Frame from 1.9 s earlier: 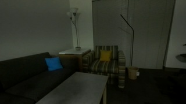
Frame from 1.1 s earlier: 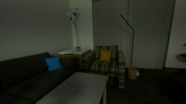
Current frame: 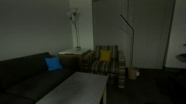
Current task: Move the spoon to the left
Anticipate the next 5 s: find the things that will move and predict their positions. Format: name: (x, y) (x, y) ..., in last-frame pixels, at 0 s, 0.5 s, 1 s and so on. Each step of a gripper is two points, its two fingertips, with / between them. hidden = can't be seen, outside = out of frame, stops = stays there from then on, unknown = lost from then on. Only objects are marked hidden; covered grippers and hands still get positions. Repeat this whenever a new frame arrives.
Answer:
gripper: outside outside outside outside outside outside outside (2, 59)/outside (34, 73)/(10, 73) (49, 89)/(31, 86) (52, 102)/(36, 98)

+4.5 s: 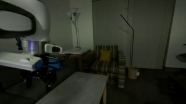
gripper: (49, 90)/(31, 86) (52, 103)/(36, 99) (55, 103)/(38, 100) (59, 101)/(44, 98) outside outside outside outside outside outside outside

